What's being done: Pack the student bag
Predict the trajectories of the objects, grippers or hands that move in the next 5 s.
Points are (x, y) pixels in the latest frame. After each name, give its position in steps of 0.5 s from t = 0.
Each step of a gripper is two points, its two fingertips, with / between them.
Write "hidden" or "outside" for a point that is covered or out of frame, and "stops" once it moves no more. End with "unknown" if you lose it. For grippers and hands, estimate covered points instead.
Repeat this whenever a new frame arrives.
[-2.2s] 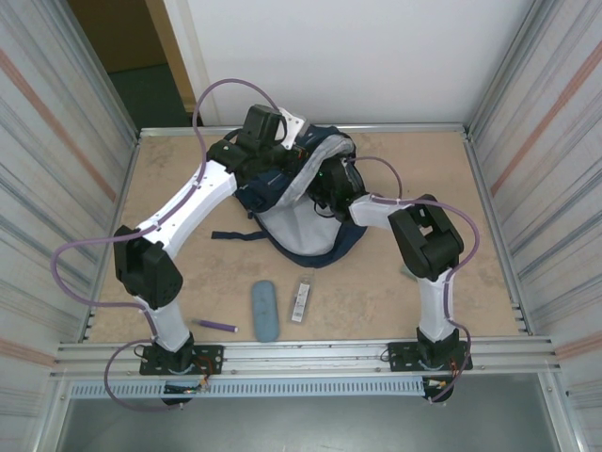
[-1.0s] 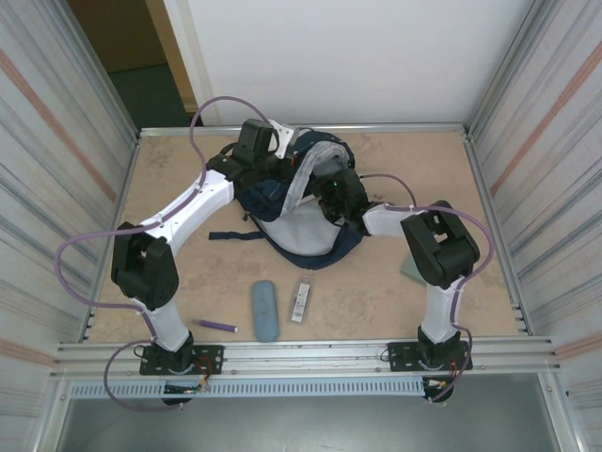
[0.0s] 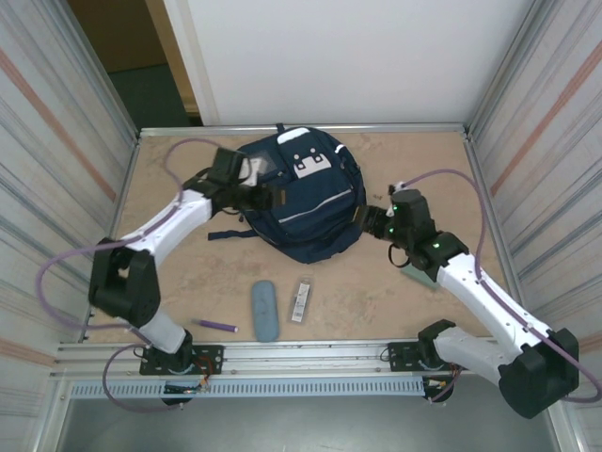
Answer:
navy blue backpack: (299, 192) (297, 191) (296, 191) (284, 184) (281, 185) (291, 187) (296, 188) (301, 189) (300, 191) (299, 194) (294, 194)
robot's left gripper: (256, 198)/(273, 199) (223, 215)/(239, 209) (238, 210)/(238, 210) (253, 222)/(253, 222) (266, 226)/(266, 226) (279, 228)/(279, 227) (287, 224)/(287, 224) (289, 225)/(289, 225) (290, 225)/(290, 225) (283, 229)/(283, 228) (256, 234)/(256, 233)
robot's right gripper: (360, 209)/(378, 215) (319, 244)/(340, 239) (302, 249)/(321, 245) (316, 214)/(334, 214) (311, 219)/(330, 215) (277, 248)/(295, 241) (288, 236)/(299, 232) (303, 234)/(305, 233) (312, 234)/(313, 233) (322, 236)/(323, 236) (339, 238)/(339, 238)

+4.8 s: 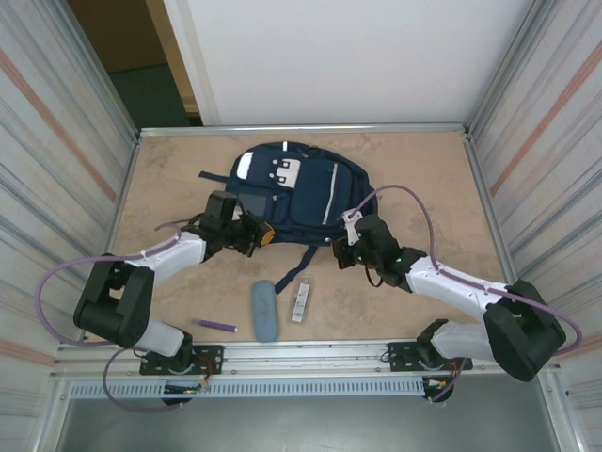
navy blue backpack: (298, 195) (284, 195) (273, 194) (266, 195) (272, 186) (282, 178) (296, 181) (302, 183) (300, 187) (302, 190) (308, 193)
robot's left gripper: (264, 231)/(264, 231) (235, 229)/(235, 229) (237, 235)/(251, 224) (250, 249)/(264, 238) (232, 227)/(233, 226) (242, 197)/(243, 196) (231, 217)/(246, 211) (237, 225)/(253, 217) (238, 223)/(238, 223) (227, 220)/(227, 220) (235, 218)/(248, 211)
robot's right gripper: (335, 239)/(336, 239) (337, 242)/(338, 242) (308, 238)/(308, 238) (287, 240)/(288, 240) (317, 225)/(317, 225) (319, 227)/(319, 227) (293, 231)/(293, 231) (280, 236)/(280, 236) (298, 240)/(298, 240) (329, 241)/(329, 241) (323, 246)/(323, 246)

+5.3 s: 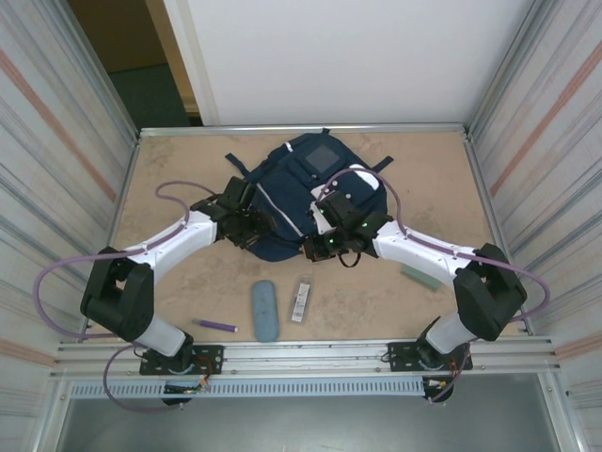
navy blue backpack: (312, 195) (311, 199) (308, 200) (306, 201) (305, 201) (306, 199) (301, 200) (301, 201) (300, 202) (304, 205) (315, 210)
robot's left gripper: (246, 234)/(262, 227) (249, 235)/(249, 235) (242, 233)/(242, 233) (228, 221)/(240, 216) (239, 218)/(254, 213) (255, 214)/(258, 212) (256, 199)/(257, 198) (262, 197)/(262, 197) (259, 198)/(260, 197) (258, 206)/(258, 206) (267, 208)/(268, 207)
robot's right gripper: (305, 248)/(306, 248) (304, 252)/(305, 252) (339, 245)/(340, 245) (342, 238)/(357, 237) (364, 221)/(387, 218) (359, 236)/(383, 233) (350, 225)/(372, 224) (338, 233)/(357, 230) (341, 237)/(342, 237) (342, 237)/(342, 237) (312, 258)/(313, 258)

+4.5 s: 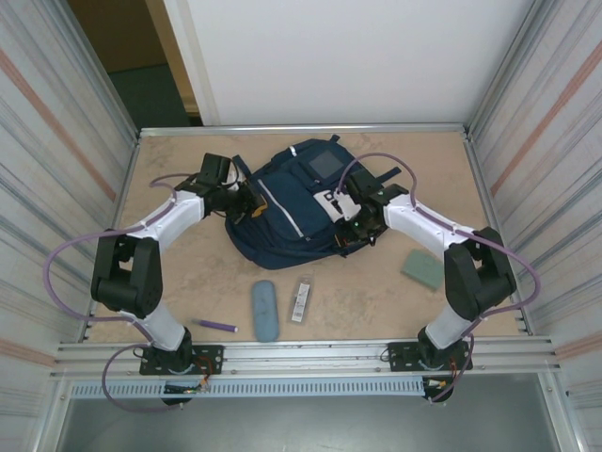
navy blue backpack: (304, 205) (315, 210) (318, 213) (322, 212) (327, 207) (335, 199) (336, 199) (335, 200) (333, 201) (330, 202) (327, 203)
robot's left gripper: (258, 206)/(258, 206) (267, 208)/(268, 207) (270, 210)/(270, 209) (274, 212)/(275, 211) (280, 201)/(280, 201) (271, 198)/(279, 194) (303, 213)/(312, 215) (308, 222)/(319, 226) (306, 237)/(313, 238) (298, 235)/(310, 236) (299, 232)/(310, 233)
robot's right gripper: (341, 238)/(342, 237) (311, 259)/(312, 258) (311, 254)/(321, 249) (292, 245)/(306, 233) (299, 230)/(302, 227) (318, 208)/(320, 207) (315, 206)/(315, 207) (308, 209)/(309, 209) (307, 207)/(308, 208) (302, 207)/(303, 207) (301, 208)/(302, 209)

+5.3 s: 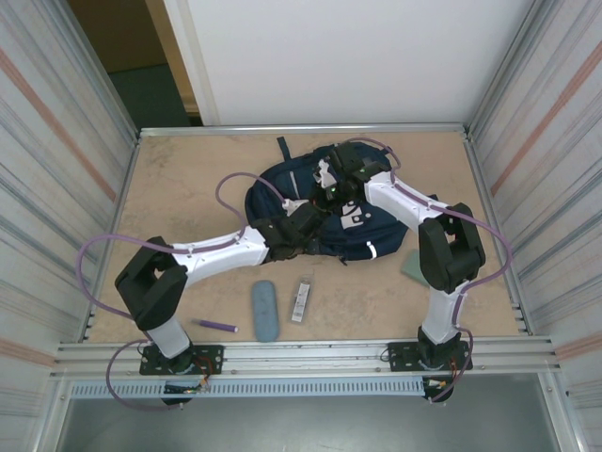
navy blue backpack: (327, 203) (328, 202) (328, 202) (328, 202) (327, 203) (334, 203) (339, 202) stops
robot's left gripper: (295, 233)/(303, 233) (267, 261)/(275, 263) (293, 223)/(304, 225) (298, 227)/(310, 230) (304, 226)/(306, 227) (267, 220)/(267, 220) (295, 232)/(305, 237) (301, 229)/(313, 235) (302, 223)/(309, 226) (306, 225)/(311, 227) (290, 216)/(290, 216)
robot's right gripper: (301, 208)/(302, 209) (304, 206)/(305, 207) (303, 204)/(303, 205) (303, 203)/(304, 203) (305, 202)/(305, 202) (312, 203)/(312, 203) (317, 202)/(317, 203) stops

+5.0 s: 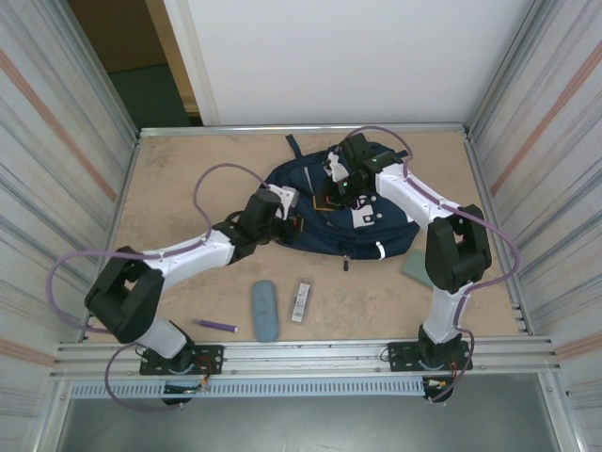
robot's left gripper: (290, 216)/(290, 216) (274, 214)/(274, 214) (291, 214)/(304, 220) (298, 219)/(302, 221) (292, 220)/(293, 220) (290, 221)/(290, 221) (299, 232)/(299, 232) (291, 235)/(298, 237) (278, 225)/(289, 227) (273, 235)/(281, 236) (276, 236)/(280, 237)
robot's right gripper: (316, 202)/(317, 203) (325, 205)/(326, 205) (326, 206)/(327, 205) (325, 205)/(326, 205) (324, 209)/(325, 209) (320, 209)/(321, 209) (315, 214)/(316, 214) (331, 208)/(343, 202) (329, 224)/(343, 222) (311, 244)/(323, 241) (312, 247)/(325, 239)

